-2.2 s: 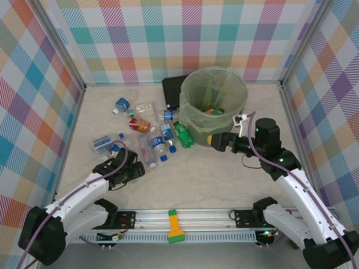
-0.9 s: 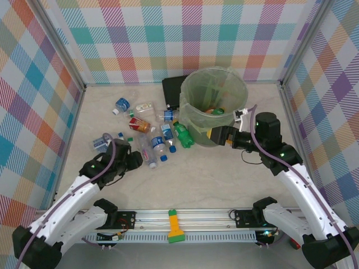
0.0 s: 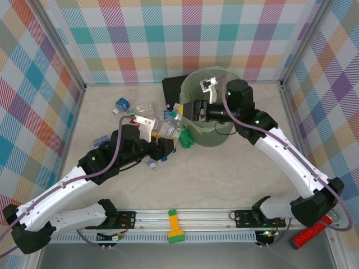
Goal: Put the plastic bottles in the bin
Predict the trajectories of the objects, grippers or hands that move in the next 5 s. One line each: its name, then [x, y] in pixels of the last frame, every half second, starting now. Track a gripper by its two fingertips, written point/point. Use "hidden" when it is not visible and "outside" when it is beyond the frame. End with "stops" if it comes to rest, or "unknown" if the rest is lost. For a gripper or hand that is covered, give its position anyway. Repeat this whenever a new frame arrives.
clear square bottle with green cap: [169, 128] [173, 131] [178, 120] [199, 98] [210, 86] [207, 87] [206, 93] [208, 103] [209, 106] stops
robot's left gripper: [164, 136]/[174, 140] [166, 137]/[176, 142] [155, 132]/[174, 139] [148, 134]/[167, 139] [149, 134]/[168, 139] [148, 135]/[168, 140] [147, 137]/[167, 141] [141, 138]/[162, 140] [133, 145]/[154, 141] [140, 163]/[153, 158] [147, 165]/[158, 161]
robot's right gripper: [180, 109]/[187, 108] [174, 110]/[180, 110] [179, 102]/[184, 102] [208, 75]/[217, 74] [217, 62]/[227, 61] [209, 68]/[219, 67] [200, 72]/[216, 69] [201, 72]/[222, 69] [203, 102]/[221, 98] [202, 121]/[218, 118] [197, 125]/[212, 121]

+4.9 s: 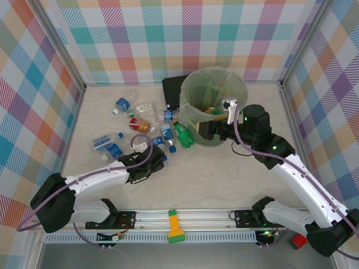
tall bluish bottle with white cap: [147, 151] [147, 151] [145, 147] [145, 134] [159, 123] [164, 121] [165, 122] [174, 114] [192, 98] [214, 78] [217, 75]
robot's left gripper: [146, 165]/[157, 161] [146, 166]/[157, 163] [148, 164]/[154, 162] [142, 153]/[148, 151] [154, 144]/[160, 145] [158, 142]/[164, 144] [159, 144]/[164, 146] [154, 141]/[170, 148] [145, 137]/[165, 144] stops
robot's right gripper: [198, 125]/[213, 120] [195, 125]/[210, 120] [194, 126]/[208, 121] [189, 121]/[203, 115] [174, 113]/[184, 109] [162, 113]/[172, 112] [164, 109]/[175, 110] [161, 110]/[168, 110] [193, 85]/[203, 83] [216, 62]/[228, 60] [212, 68]/[223, 66]

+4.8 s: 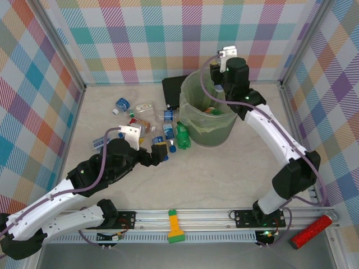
tall bluish bottle with white cap: [218, 75] [215, 76] [203, 104] [203, 104] [203, 104] [203, 104] [203, 104] [203, 104] [203, 104] [203, 104] hidden
Pepsi bottle with blue cap: [159, 143] [159, 143] [159, 143] [159, 143] [159, 143] [159, 143] [159, 143] [158, 139] [157, 128] [156, 119] [160, 118]
robot's left gripper: [145, 138]/[165, 143] [141, 138]/[162, 144] [141, 138]/[162, 144] [135, 139]/[157, 140] [133, 146]/[153, 143] [152, 159]/[165, 155] [157, 159]/[168, 156] [160, 156]/[165, 154] [157, 146]/[163, 145] [154, 139]/[159, 140] [156, 137]/[162, 139]
robot's right gripper: [215, 64]/[227, 62] [211, 66]/[223, 64] [206, 67]/[228, 62] [206, 67]/[229, 63] [203, 75]/[225, 73] [197, 86]/[218, 83] [193, 90]/[214, 85] [191, 92]/[212, 86] [181, 97]/[199, 90] [164, 99]/[174, 97] [153, 108]/[162, 109]

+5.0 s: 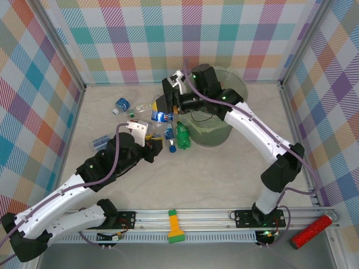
Pepsi bottle with blue cap: [160, 118] [163, 114] [179, 95] [205, 80] [205, 89] [204, 97] [204, 104] [204, 104] [204, 104] hidden hidden
robot's left gripper: [157, 137]/[162, 139] [154, 136]/[166, 141] [142, 133]/[162, 140] [140, 134]/[160, 140] [137, 134]/[157, 139] [136, 135]/[157, 140] [136, 135]/[157, 140] [129, 136]/[151, 137] [108, 146]/[129, 138] [97, 154]/[114, 141] [104, 151]/[119, 139]
robot's right gripper: [153, 108]/[162, 109] [155, 108]/[162, 108] [179, 84]/[188, 84] [201, 73]/[214, 71] [190, 78]/[202, 74] [186, 78]/[200, 73] [183, 79]/[203, 71] [185, 78]/[206, 70] [182, 90]/[201, 82] [182, 100]/[200, 90] [184, 103]/[202, 93]

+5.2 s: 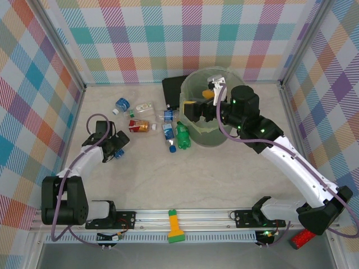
blue-label water bottle with white cap: [119, 151] [128, 154] [129, 153] [130, 153] [134, 152] [140, 147] [142, 142] [145, 134] [148, 125] [155, 120] [162, 119]
robot's left gripper: [108, 153]/[123, 140] [121, 156]/[135, 144] [113, 151]/[129, 140] [118, 154]/[134, 143] [130, 162]/[146, 153] [131, 163]/[144, 156] [138, 157]/[146, 154] [141, 151]/[146, 150] [142, 144]/[147, 144] [152, 137]/[157, 138] [155, 137]/[160, 138]
robot's right gripper: [184, 103]/[202, 94] [183, 103]/[201, 95] [182, 104]/[200, 95] [183, 105]/[201, 96] [183, 105]/[201, 96] [182, 106]/[200, 97] [182, 106]/[200, 97] [182, 106]/[199, 98] [169, 104]/[185, 97] [156, 106]/[169, 105] [156, 108]/[163, 109]

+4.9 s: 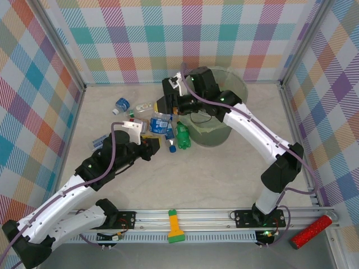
blue-label water bottle with white cap: [160, 120] [165, 116] [185, 105] [206, 93] [227, 81] [225, 99] [223, 103] stops
robot's left gripper: [155, 138]/[159, 139] [146, 135]/[165, 139] [137, 133]/[157, 135] [134, 135]/[154, 136] [131, 137]/[151, 138] [132, 137]/[152, 138] [133, 138]/[154, 138] [135, 140]/[156, 139] [148, 151]/[164, 149] [163, 153]/[174, 150] [167, 152]/[176, 149]
robot's right gripper: [155, 109]/[163, 110] [161, 104]/[168, 105] [200, 76]/[209, 78] [222, 65]/[235, 65] [227, 71]/[240, 70] [221, 71]/[244, 70] [220, 70]/[243, 70] [211, 79]/[233, 79] [201, 94]/[220, 92] [201, 96]/[221, 93] [201, 97]/[221, 94]

